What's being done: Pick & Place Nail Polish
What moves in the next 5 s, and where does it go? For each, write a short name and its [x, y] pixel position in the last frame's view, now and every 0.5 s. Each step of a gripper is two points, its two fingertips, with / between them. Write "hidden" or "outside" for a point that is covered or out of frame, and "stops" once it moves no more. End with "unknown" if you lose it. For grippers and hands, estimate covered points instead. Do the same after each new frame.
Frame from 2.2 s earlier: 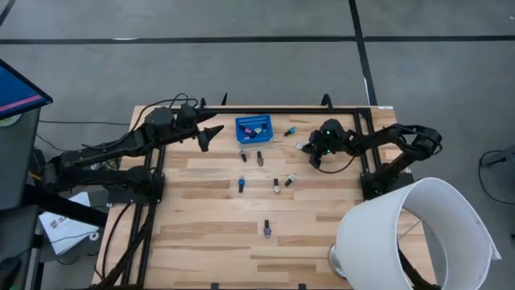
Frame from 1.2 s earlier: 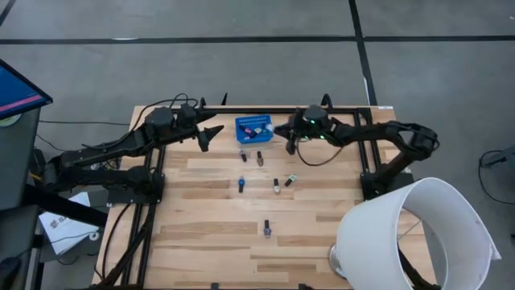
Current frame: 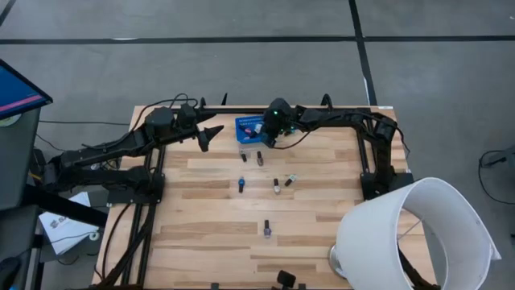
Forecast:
robot's right gripper: [262, 130]/[263, 128] [264, 132]/[265, 129] [262, 128]/[266, 121] [281, 123]/[284, 113] [285, 128]/[289, 119] [290, 127]/[296, 120] [290, 140]/[295, 133] [290, 136]/[297, 129] [299, 146]/[305, 137] [300, 152]/[306, 143] [303, 151]/[305, 147]

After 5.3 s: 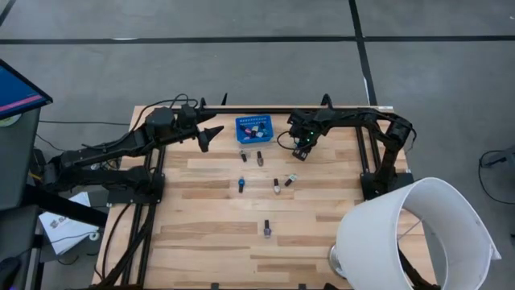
teal nail polish bottle: hidden [288, 123] [255, 120] [256, 127] [258, 130] stops
robot's left gripper: [216, 114]/[223, 125] [216, 114]/[223, 126] [201, 106]/[208, 116] [191, 125]/[193, 127] [198, 138]/[198, 138] [198, 140]/[198, 140] [198, 140]/[198, 140] [199, 141]/[199, 141] stops
robot's right gripper: [304, 150]/[305, 148] [292, 130]/[293, 128] [261, 122]/[262, 120] [259, 128]/[260, 126] [261, 131]/[262, 129] [264, 132]/[265, 128] [263, 128]/[267, 120] [293, 160]/[291, 152] [293, 182]/[286, 172] stops

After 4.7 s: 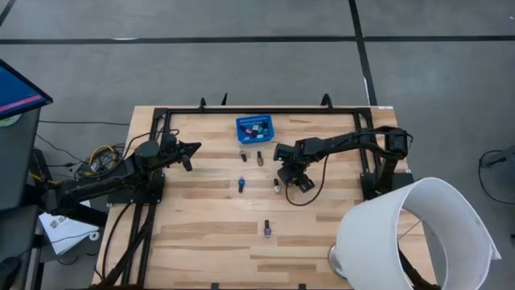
mint green nail polish bottle: [291, 180] [291, 180] hidden hidden hidden hidden hidden hidden hidden [264, 135] [264, 135]
robot's right gripper: [292, 182]/[287, 174] [291, 180]/[289, 175] [282, 169]/[280, 164] [255, 129]/[255, 123] [253, 128]/[254, 123] [259, 130]/[260, 125] [259, 134]/[261, 128] [257, 129]/[262, 120] [273, 161]/[281, 152] [272, 188]/[281, 181] [271, 190]/[280, 184]

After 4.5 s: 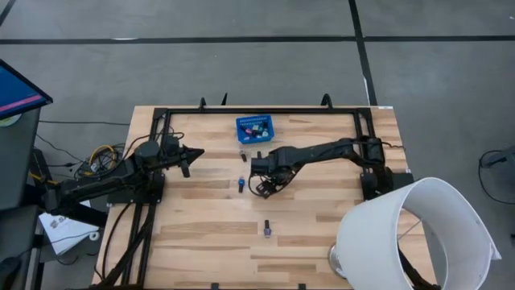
robot's right gripper: [272, 188]/[281, 181] [271, 190]/[280, 184] [275, 189]/[280, 185] [276, 187]/[277, 186] [260, 171]/[262, 169] [248, 123]/[250, 122] [242, 124]/[244, 124] [245, 126]/[247, 125] [249, 123]/[252, 122] [251, 120]/[254, 120] [254, 122]/[256, 122]

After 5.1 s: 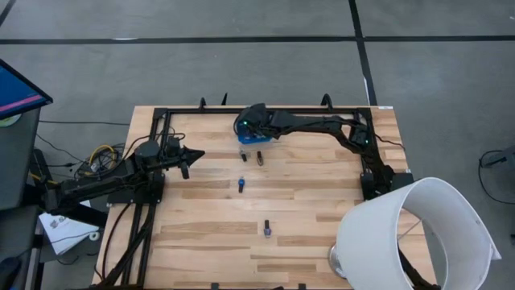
robot's right gripper: [253, 122]/[256, 122] [251, 125]/[254, 124] [250, 126]/[253, 125] [247, 129]/[256, 126] [252, 143]/[265, 138] [250, 155]/[263, 150] [253, 163]/[265, 158] [257, 161]/[263, 159] [256, 162]/[261, 160] [239, 142]/[244, 140] [244, 132]/[248, 131]

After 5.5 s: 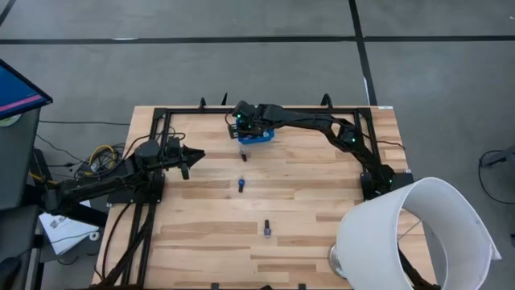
purple nail polish bottle: [267, 229] [267, 229] [267, 229] [267, 229] [267, 229] [267, 229] [267, 229] [267, 229] [266, 222] [265, 211] [264, 200]
robot's right gripper: [241, 131]/[246, 131] [242, 130]/[246, 129] [240, 129]/[246, 128] [238, 122]/[245, 120] [256, 153]/[267, 147] [248, 196]/[260, 188] [257, 220]/[269, 212] [260, 227]/[272, 220] [263, 232]/[272, 227] [265, 227]/[267, 225] [261, 205]/[263, 204]

